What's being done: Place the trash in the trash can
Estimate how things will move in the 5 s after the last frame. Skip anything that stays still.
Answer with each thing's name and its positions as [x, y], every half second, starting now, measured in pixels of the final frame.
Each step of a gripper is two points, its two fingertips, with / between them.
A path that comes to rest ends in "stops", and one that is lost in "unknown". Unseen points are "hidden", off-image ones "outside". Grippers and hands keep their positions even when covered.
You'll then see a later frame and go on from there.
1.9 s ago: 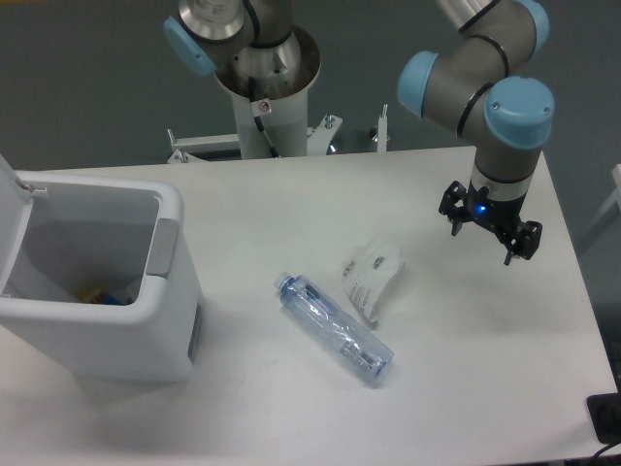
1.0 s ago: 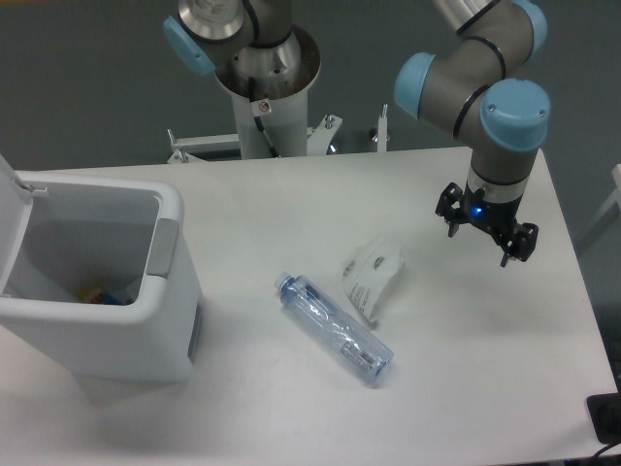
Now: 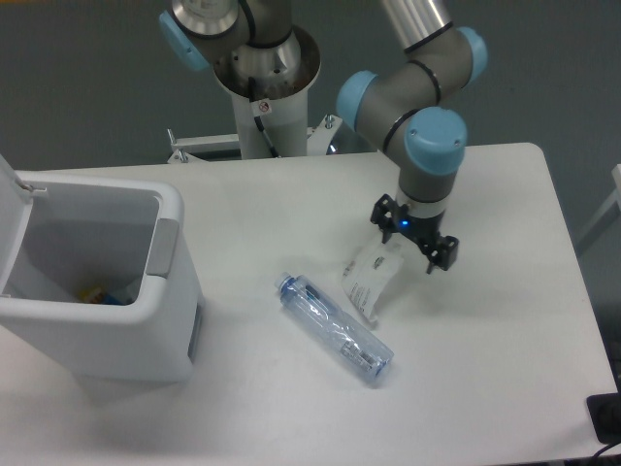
white plastic wrapper: [373, 279] [370, 280] [360, 282] [391, 285] [387, 305] [362, 319] [291, 309] [183, 256] [109, 231] [95, 275] [95, 287]
gripper: [423, 268]/[382, 240] [397, 265]/[367, 241] [383, 257]/[382, 256] [398, 258]/[398, 258] [403, 270]/[403, 270] [366, 289]/[366, 289] [309, 278]/[309, 278] [212, 235]/[212, 235] [146, 217]/[144, 215] [146, 229]/[109, 196] [247, 258]/[198, 226]

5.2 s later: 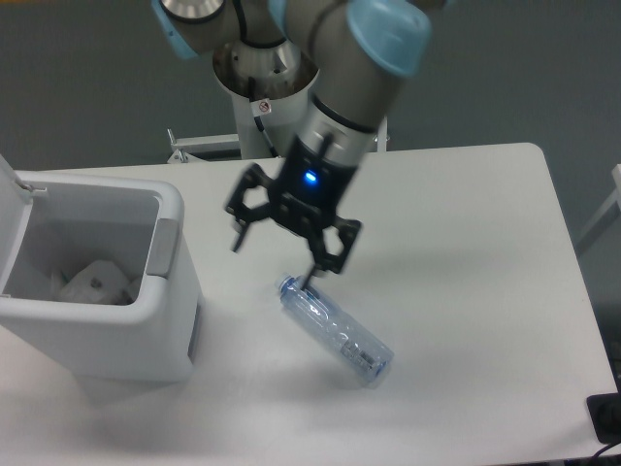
clear plastic bottle: [336, 328] [336, 328] [336, 328] [336, 328] [336, 328] [336, 328] [340, 323] [344, 317] [348, 317] [356, 327] [355, 347]
gripper: [300, 284]/[241, 250] [357, 315]/[301, 288] [383, 342]/[329, 333] [383, 349]/[331, 355] [400, 346]/[350, 363] [393, 344]/[344, 363] [382, 342]/[341, 357] [376, 345]/[346, 357] [378, 349]/[349, 360] [386, 362]/[355, 373] [395, 379]/[360, 391]

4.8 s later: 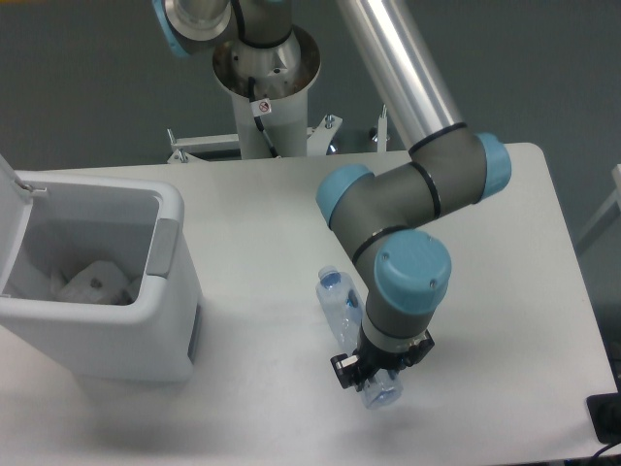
clear plastic bottle: [358, 338] [352, 358] [312, 350] [234, 324] [156, 297] [78, 271] [66, 296] stops
gripper: [389, 372]/[356, 383] [388, 388]/[350, 396] [346, 374]/[298, 371] [263, 348]/[208, 330] [119, 311]/[65, 287] [96, 317]/[28, 277] [133, 318]/[54, 276] [285, 335]/[208, 303] [432, 330]/[362, 309] [533, 282]/[469, 273] [514, 263]/[459, 242]

